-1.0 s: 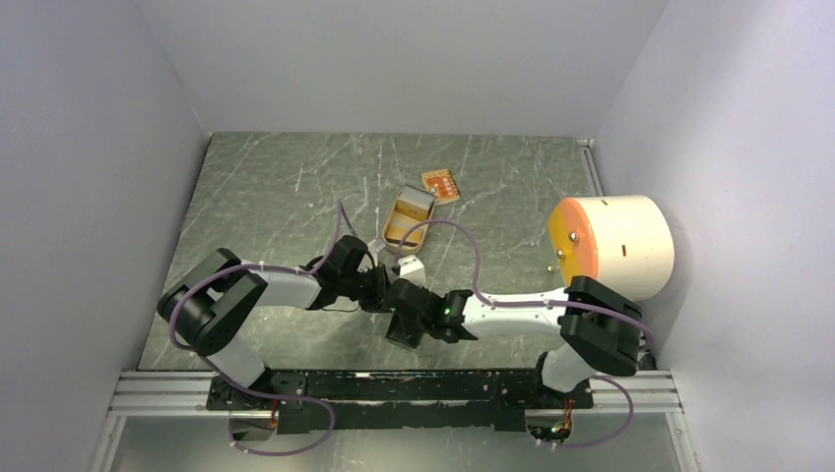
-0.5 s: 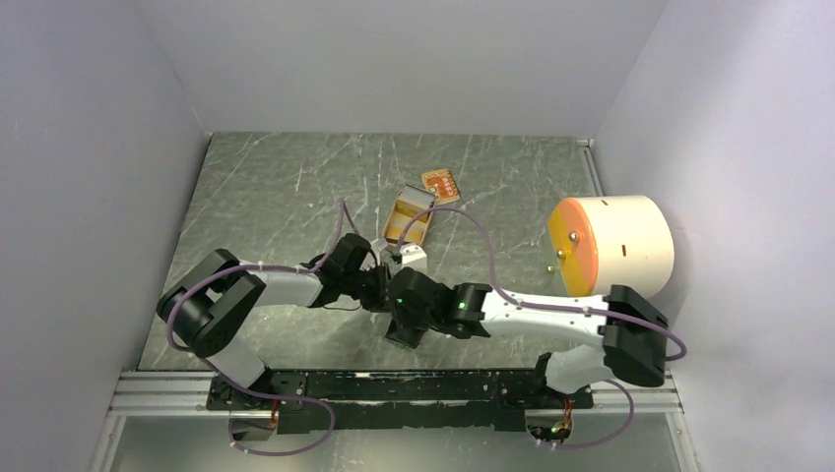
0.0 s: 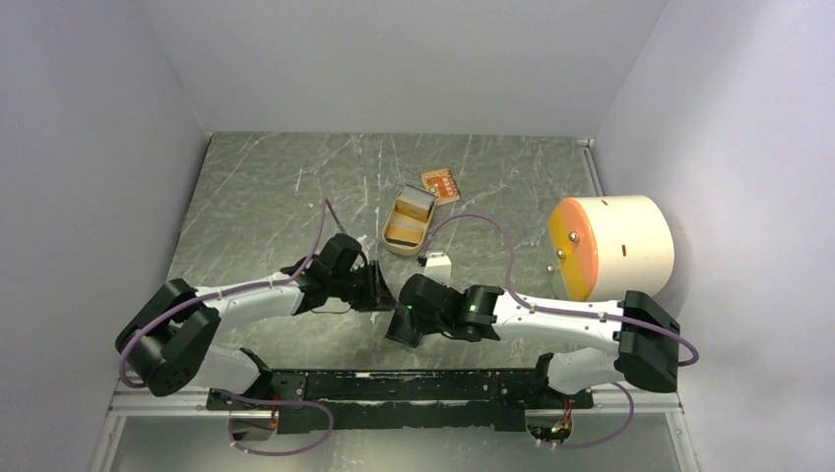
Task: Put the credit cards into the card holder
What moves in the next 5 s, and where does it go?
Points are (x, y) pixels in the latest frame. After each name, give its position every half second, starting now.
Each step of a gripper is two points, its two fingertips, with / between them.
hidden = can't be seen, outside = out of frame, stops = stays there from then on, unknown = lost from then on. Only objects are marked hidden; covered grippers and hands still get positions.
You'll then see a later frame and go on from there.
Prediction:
robot's left gripper: (392, 308)/(398, 306) (394, 322)/(399, 321) (400, 326)/(404, 325) stops
robot's right gripper: (409, 320)/(424, 318) (419, 324)/(426, 323) (431, 320)/(431, 320) (430, 318)/(441, 316) (430, 318)/(437, 316) (427, 317)/(427, 317) (423, 317)/(423, 317) (423, 319)/(423, 319) (419, 318)/(420, 318) (422, 316)/(422, 316) (421, 313)/(428, 310)

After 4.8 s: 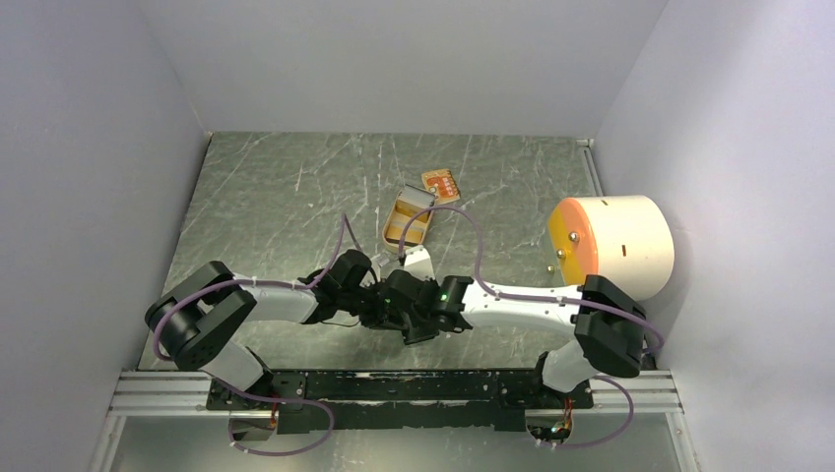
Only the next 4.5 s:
robot's left gripper: (404, 328)/(407, 327) (404, 328)/(407, 327) (404, 328)/(407, 327) (404, 328)/(408, 327) (405, 328)/(408, 327) (405, 328)/(408, 327) (405, 328)/(408, 327) (405, 328)/(408, 327) (398, 308)/(404, 306) (338, 246)/(367, 241)
robot's right gripper: (418, 312)/(424, 310) (423, 312)/(429, 310) (426, 311)/(430, 310) (426, 311)/(426, 311) (422, 311)/(422, 311) (421, 313)/(421, 313) (420, 313)/(421, 313) (416, 315)/(416, 315) (405, 303)/(420, 298) (397, 259)/(438, 252)

